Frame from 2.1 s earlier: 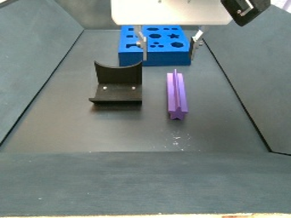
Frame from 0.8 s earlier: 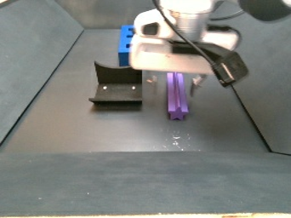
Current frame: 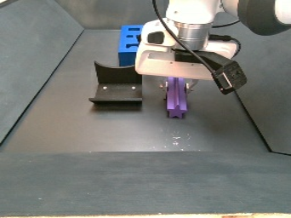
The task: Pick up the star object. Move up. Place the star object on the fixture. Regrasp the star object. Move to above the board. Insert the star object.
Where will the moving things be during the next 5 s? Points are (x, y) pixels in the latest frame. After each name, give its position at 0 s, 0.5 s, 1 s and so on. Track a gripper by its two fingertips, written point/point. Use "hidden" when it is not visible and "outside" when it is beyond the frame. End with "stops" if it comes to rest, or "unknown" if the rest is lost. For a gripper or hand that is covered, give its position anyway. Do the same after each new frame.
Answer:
purple star peg: (176, 93) (175, 92) (174, 90) (176, 78) (178, 62) (182, 41) (182, 27) (170, 34) (153, 40) (140, 36) (127, 32)
gripper: (168, 97)/(181, 98) (166, 95)/(180, 97) (165, 95)/(179, 96) (166, 81)/(181, 83) (167, 67)/(183, 69) (170, 43)/(187, 45) (169, 34)/(187, 36) (154, 42)/(173, 43) (140, 46)/(158, 47) (126, 37)/(144, 37) (115, 29)/(134, 29)

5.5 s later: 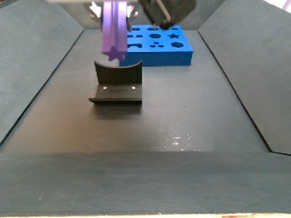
purple star peg: (115, 27) (115, 46) (115, 64) (118, 70) (120, 68) stops
gripper: (107, 31)/(125, 31) (110, 61)/(126, 61) (108, 68)/(123, 68) (98, 68)/(133, 69) (92, 47)/(130, 48) (87, 20)/(129, 20) outside outside outside outside outside

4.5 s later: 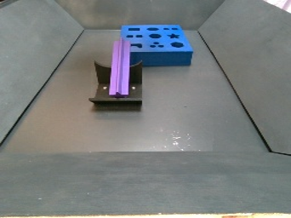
purple star peg: (120, 68) (120, 68) (120, 68) (120, 68) (120, 68) (119, 68) (118, 67) (127, 49) (134, 24) (142, 5) hidden
gripper: outside outside outside outside (101, 29)/(136, 26) (102, 50)/(135, 49) (112, 61)/(126, 60) (121, 40)/(135, 41) (127, 14)/(143, 15) outside outside

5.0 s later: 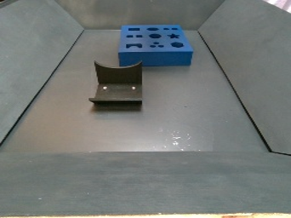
purple star peg: hidden hidden hidden hidden hidden hidden (168, 0) (171, 1) (172, 3) (173, 5) (175, 11)
gripper: outside outside outside outside outside outside outside outside outside outside (166, 1)/outside

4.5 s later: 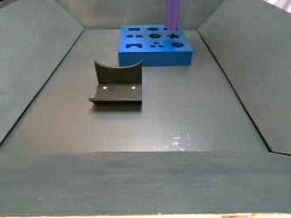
purple star peg: (173, 5) (175, 11) (176, 14) (177, 14) (177, 15) (179, 15) (180, 16) (181, 18) (181, 22) (178, 26) (176, 26)
gripper: outside (166, 1)/outside (169, 4)/(177, 1) (170, 5)/(176, 1) (170, 6)/(175, 1) (172, 4)/(178, 1) (173, 4)/(180, 2) (173, 7)/(181, 5) (174, 16)/(182, 14) (170, 21)/(178, 18) (168, 21)/(176, 18)

